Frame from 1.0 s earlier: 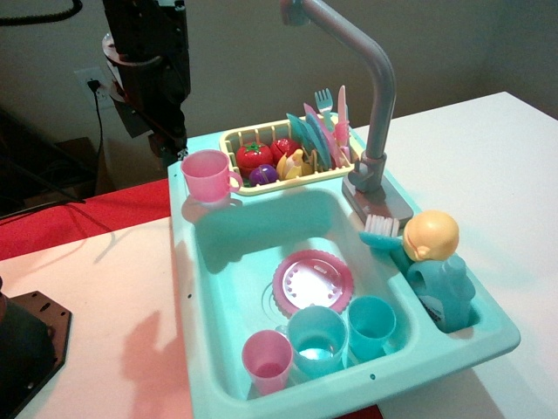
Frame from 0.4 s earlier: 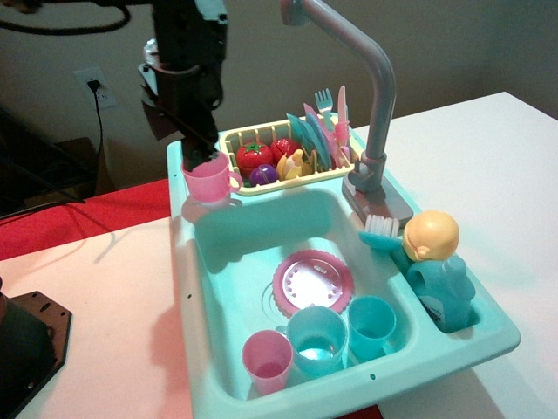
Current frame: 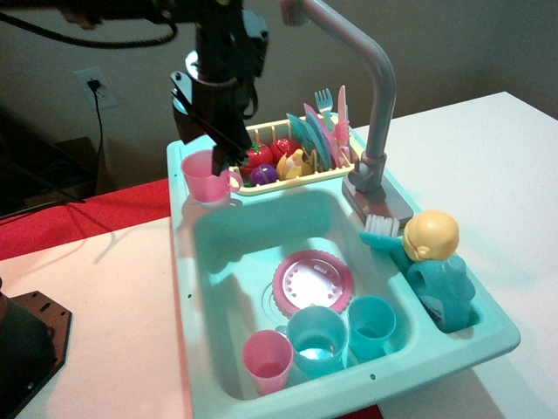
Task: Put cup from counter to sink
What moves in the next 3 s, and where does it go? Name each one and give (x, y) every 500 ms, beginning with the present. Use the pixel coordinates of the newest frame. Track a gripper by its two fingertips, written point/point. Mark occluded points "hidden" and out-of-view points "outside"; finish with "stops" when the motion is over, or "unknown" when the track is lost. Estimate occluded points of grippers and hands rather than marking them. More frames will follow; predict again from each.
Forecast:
pink cup with handle: (208, 176) (208, 176) (208, 176) (203, 179) (228, 182) (221, 202) (216, 214)
black robot gripper: (216, 175)/(215, 155) (227, 194)/(229, 171) (216, 211)/(221, 183) (210, 208)/(216, 191) (239, 215)/(242, 203) (231, 234)/(235, 222) (227, 245)/(230, 234)

